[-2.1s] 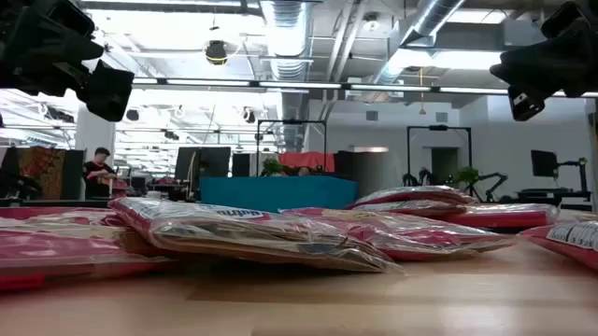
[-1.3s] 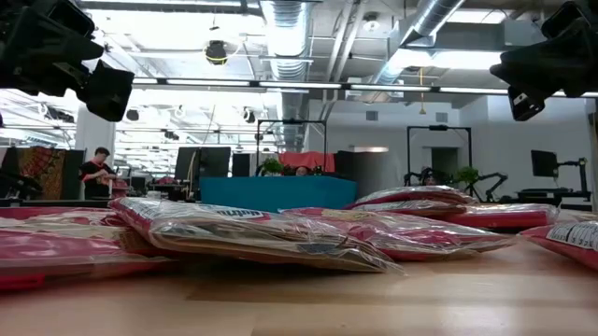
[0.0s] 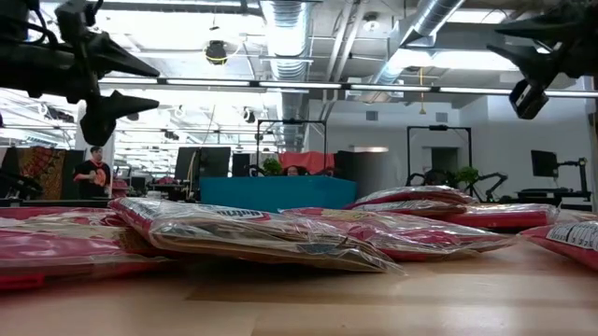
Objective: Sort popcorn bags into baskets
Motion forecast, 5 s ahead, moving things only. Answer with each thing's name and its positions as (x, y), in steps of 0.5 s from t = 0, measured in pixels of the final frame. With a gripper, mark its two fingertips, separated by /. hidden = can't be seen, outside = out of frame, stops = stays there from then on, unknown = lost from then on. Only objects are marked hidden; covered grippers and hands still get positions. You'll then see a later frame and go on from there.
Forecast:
red wrapped popcorn bag: (412, 198) (412, 198) (412, 198) (412, 198) (412, 198) (409, 200) (408, 200) (406, 161) (345, 107) (302, 109) (296, 145)
robot's left gripper: (161, 106)/(161, 79) (160, 110)/(164, 84) (156, 99)/(159, 74) (150, 29)/outside (149, 3)/outside (154, 8)/outside (154, 11)/outside (153, 17)/outside (152, 21)/outside (152, 22)/outside (153, 33)/(157, 2)
robot's right gripper: (497, 26)/(487, 44) (491, 4)/(482, 22) outside outside (377, 100)/(391, 110) (393, 186)/(407, 190) (407, 207)/(410, 207) (411, 160)/(411, 160) (337, 83)/(338, 83) (282, 118)/(284, 119) (274, 163)/(276, 164)

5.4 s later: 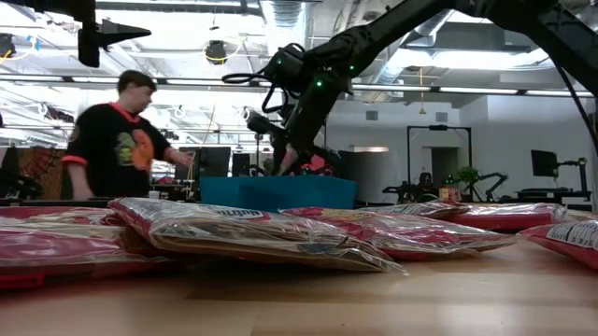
robot's left gripper: (153, 33)/(157, 2) (153, 39)/(157, 9) (151, 43)/(157, 13) (152, 43)/(157, 13) (151, 44)/(156, 15) (150, 48)/(157, 19) (150, 50)/(157, 22) stops
robot's right gripper: (268, 175)/(276, 179) (294, 168)/(302, 171) (298, 171)/(299, 171) (283, 92)/(284, 93) (288, 152)/(288, 152) (287, 197)/(287, 197) (263, 184)/(264, 184) (278, 198)/(278, 198) (269, 204)/(269, 204) (313, 138)/(317, 141) (395, 136)/(411, 146)

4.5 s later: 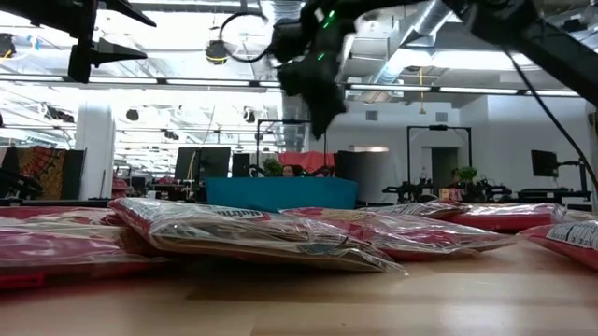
red wrapped popcorn bag: (409, 210) (409, 210) (411, 213) (379, 177) (348, 142) (316, 106) (314, 153) (317, 175) hidden hidden hidden
robot's left gripper: (150, 56)/(157, 28) (152, 54)/(159, 25) (151, 56)/(158, 27) (148, 61)/(157, 33) (148, 61)/(157, 33) (148, 61)/(157, 33) (148, 62)/(157, 34) (148, 62)/(157, 34) (148, 62)/(157, 34) (146, 66)/(156, 40) (142, 70)/(153, 45)
robot's right gripper: (313, 138)/(317, 141) (395, 136)/(411, 146) (417, 225)/(437, 226) (410, 215)/(411, 215) (423, 142)/(423, 142) (325, 109)/(325, 109) (323, 153)/(323, 153) (329, 174)/(330, 174) (319, 168)/(333, 176) (330, 153)/(343, 159) (330, 172)/(336, 174)

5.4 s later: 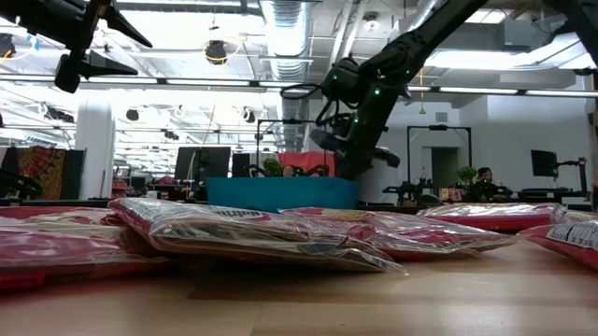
red wrapped popcorn bag: (491, 217) (491, 217) (491, 217) (489, 216) (476, 208) (366, 122) (268, 123) hidden hidden hidden hidden
robot's right gripper: (336, 188)/(337, 188) (373, 151)/(376, 152) (470, 186)/(482, 187) (483, 218)/(490, 219) (479, 214)/(480, 214) (379, 124)/(379, 124) (271, 123)/(272, 125) (266, 162)/(269, 164) (262, 164)/(273, 171) (275, 138)/(294, 147) (418, 117)/(422, 121)

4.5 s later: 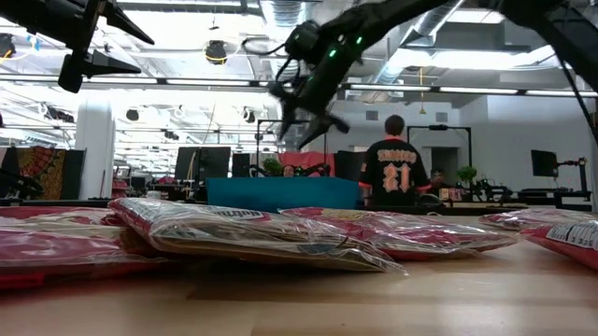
red wrapped popcorn bag: (543, 220) (543, 220) (543, 220) (550, 220) (485, 200) (376, 124) (331, 138) (315, 162) hidden hidden hidden
robot's right gripper: (275, 138)/(294, 147) (418, 117)/(422, 121) (536, 183)/(515, 187) (566, 229)/(544, 227) (469, 202)/(469, 202) (365, 115)/(365, 115) (309, 132)/(309, 132) (316, 170)/(313, 168) (334, 128)/(332, 133) (455, 58)/(460, 81) outside

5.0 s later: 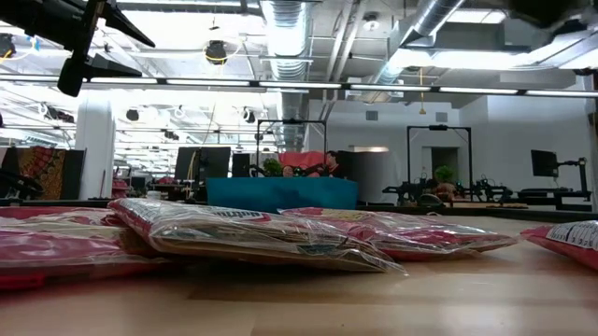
red wrapped popcorn bag: (576, 243) (578, 241) (581, 240) (573, 230) (508, 183) (387, 134) (344, 156) (302, 178) hidden hidden hidden
robot's left gripper: (145, 74)/(155, 47) (142, 82)/(154, 55) (142, 82)/(154, 54) (142, 82)/(154, 55) (140, 83)/(152, 57) (139, 85)/(151, 59) (135, 85)/(149, 60) stops
robot's right gripper: outside outside outside outside (522, 167)/(522, 167) (383, 129)/(383, 129) (323, 147)/(324, 147) (318, 187)/(325, 188) (303, 151)/(320, 158) (294, 173)/(303, 176) (289, 190)/(297, 193)

